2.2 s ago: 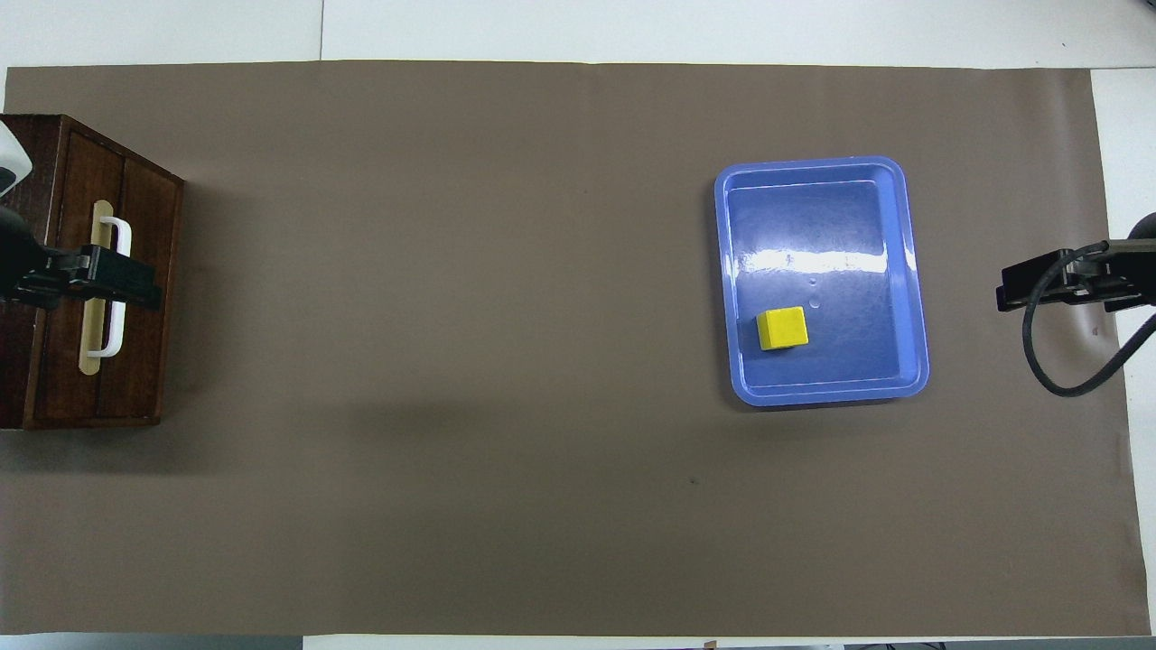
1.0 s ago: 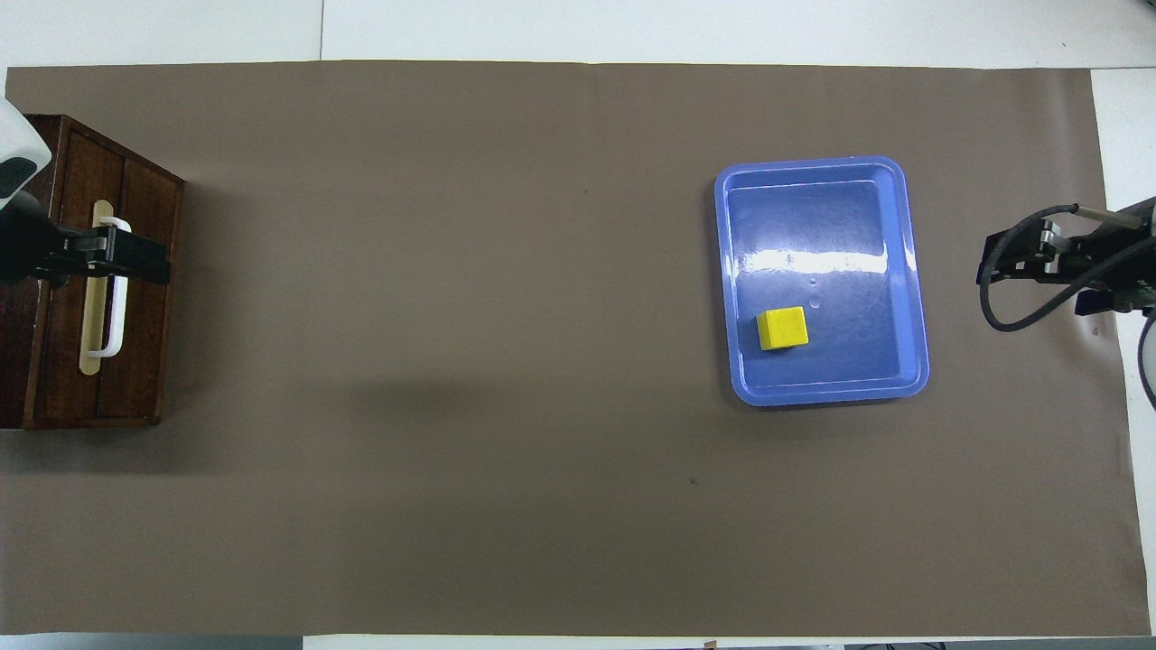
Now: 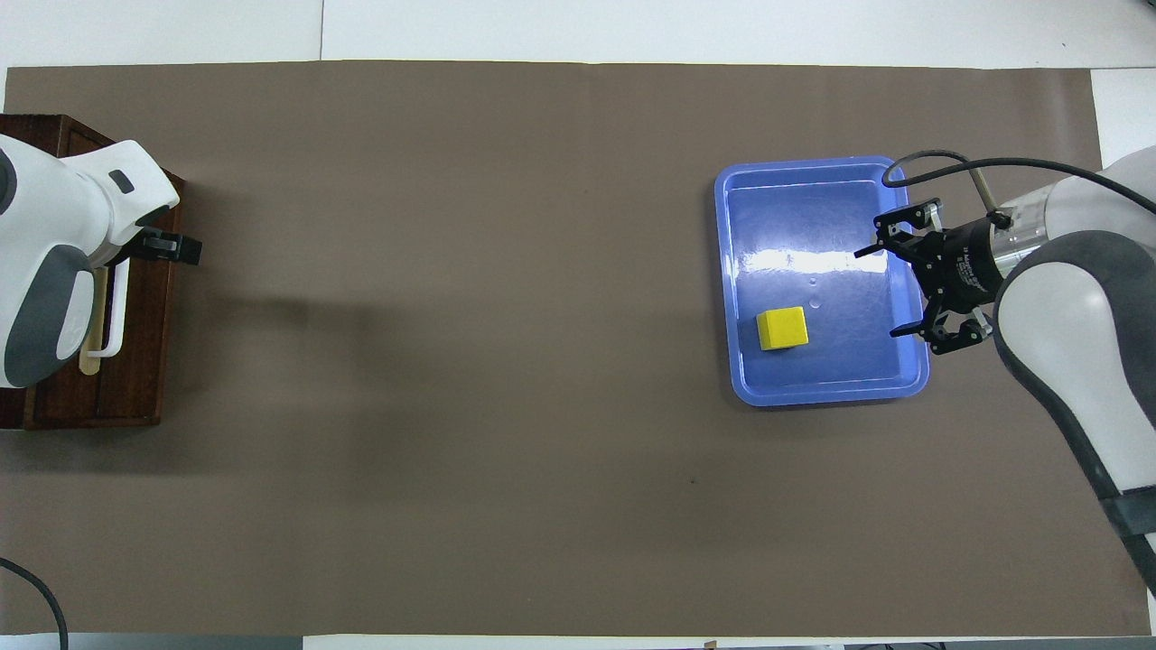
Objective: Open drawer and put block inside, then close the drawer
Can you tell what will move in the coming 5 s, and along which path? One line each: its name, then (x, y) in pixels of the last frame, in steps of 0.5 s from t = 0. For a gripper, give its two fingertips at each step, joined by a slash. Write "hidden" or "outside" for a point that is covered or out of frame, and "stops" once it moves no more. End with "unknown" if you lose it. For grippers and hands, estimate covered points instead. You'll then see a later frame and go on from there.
yellow block: (782, 329) (782, 329) (782, 329) (782, 329) (782, 329) (782, 329) (782, 329) (782, 329) (782, 327) (781, 303) (757, 282)
wooden drawer with white handle: (29, 278) (29, 278) (29, 278) (33, 278) (86, 278) (130, 278) stops
robot's left gripper: (177, 247)/(91, 231) (173, 245)/(90, 230) (198, 255)/(118, 238) (201, 253)/(121, 234) (281, 242)/(203, 233) (325, 239)/(250, 236) (322, 240)/(245, 237) (301, 211)/(217, 217) (311, 192)/(242, 235) (315, 179)/(266, 244) (319, 179)/(296, 258)
robot's right gripper: (888, 327)/(856, 255) (841, 334)/(825, 261) (828, 346)/(816, 274) (819, 350)/(809, 280) (810, 354)/(796, 288) (803, 355)/(789, 290) (801, 355)/(787, 291) (799, 354)/(785, 292) (792, 343)/(784, 305) (792, 339)/(784, 303) (782, 291)/(775, 250)

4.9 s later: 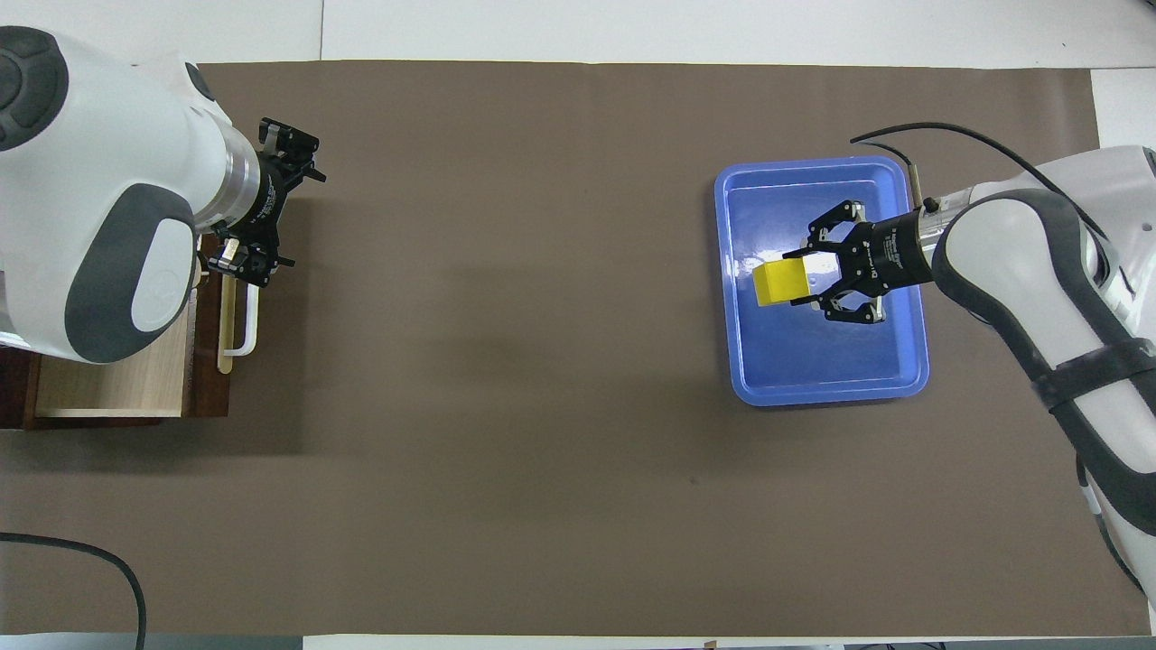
yellow block: (780, 282) (681, 285) (593, 310) (569, 327) (554, 333) (563, 326) (572, 321) (575, 319) (581, 315) stops
robot's left gripper: (313, 175)/(285, 252) (340, 193)/(333, 273) (436, 195)/(444, 269) (484, 230)/(497, 302) (501, 268)/(512, 339) (510, 276)/(520, 348) (534, 266)/(544, 338) (546, 278)/(554, 351) (555, 290)/(559, 335) stops
robot's right gripper: (792, 300)/(784, 260) (698, 299)/(690, 257) (605, 330)/(596, 286) (581, 346)/(573, 302) (567, 350)/(562, 307) (575, 341)/(574, 298) (578, 339)/(577, 296) (579, 338)/(579, 295) (588, 333)/(587, 291) stops

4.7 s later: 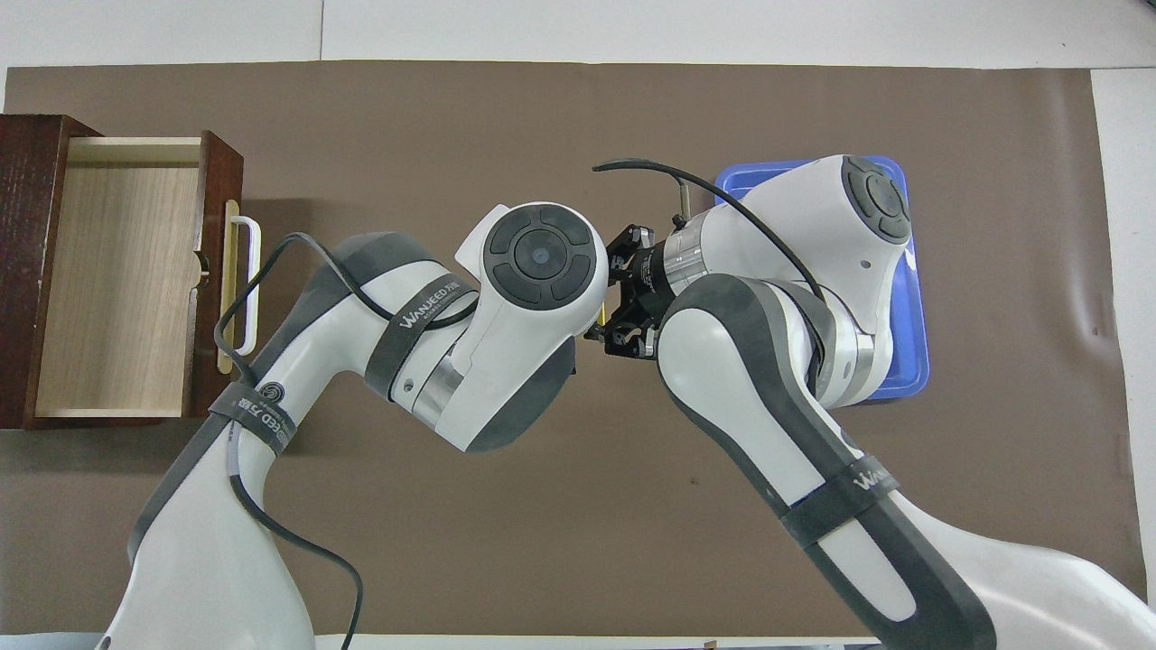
yellow block: (583, 314) (583, 314) (585, 314) (558, 302) (425, 255) (227, 248) (165, 257) (172, 266) (155, 276) (144, 298) (154, 317)
robot's left gripper: (555, 290)/(559, 333) (555, 289)/(560, 333) (559, 288)/(562, 332) (527, 275)/(530, 319) (366, 223)/(370, 270) (168, 215)/(167, 266) (141, 232)/(138, 280) (160, 240)/(157, 287) (131, 247)/(127, 293) (134, 278)/(130, 322) (135, 283)/(131, 338)
robot's right gripper: (589, 332)/(588, 289) (589, 332)/(588, 289) (596, 331)/(596, 281) (602, 327)/(603, 273) (617, 317)/(618, 262) (697, 292)/(693, 232) (811, 296)/(788, 234) (965, 309)/(915, 253) (1039, 316)/(983, 263) (1073, 323)/(1010, 274) (1059, 323)/(994, 276)

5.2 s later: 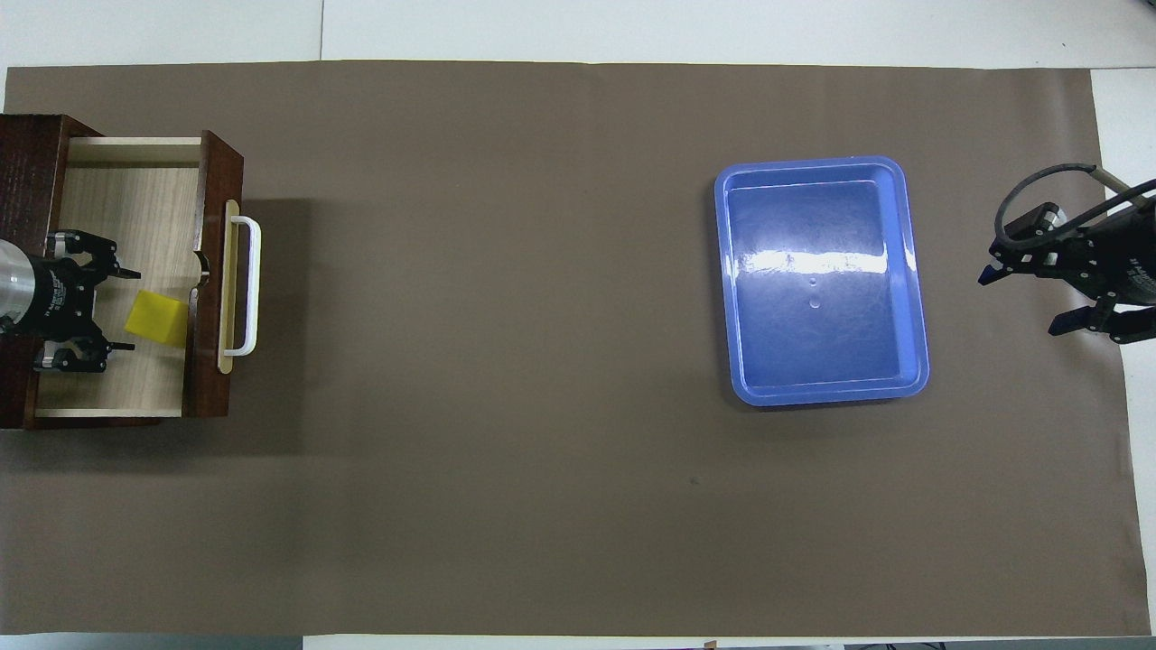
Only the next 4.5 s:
wooden drawer with white handle: (137, 278) (137, 278) (134, 280) (93, 280) (51, 280) (29, 280) stops
robot's left gripper: (116, 249)/(111, 327) (246, 238)/(233, 316) (223, 244)/(212, 318) (148, 239)/(139, 313) (83, 246)/(74, 321) (85, 252)/(43, 328) (128, 305)/(34, 343) (160, 299)/(67, 319) (154, 293)/(57, 304) (153, 290)/(57, 297)
robot's right gripper: (1044, 322)/(978, 277) (1042, 322)/(975, 278) (1025, 322)/(957, 279) (1010, 323)/(934, 280) (1009, 317)/(920, 291) (1016, 312)/(926, 294) (1022, 310)/(930, 295) (1031, 308)/(936, 295) stops

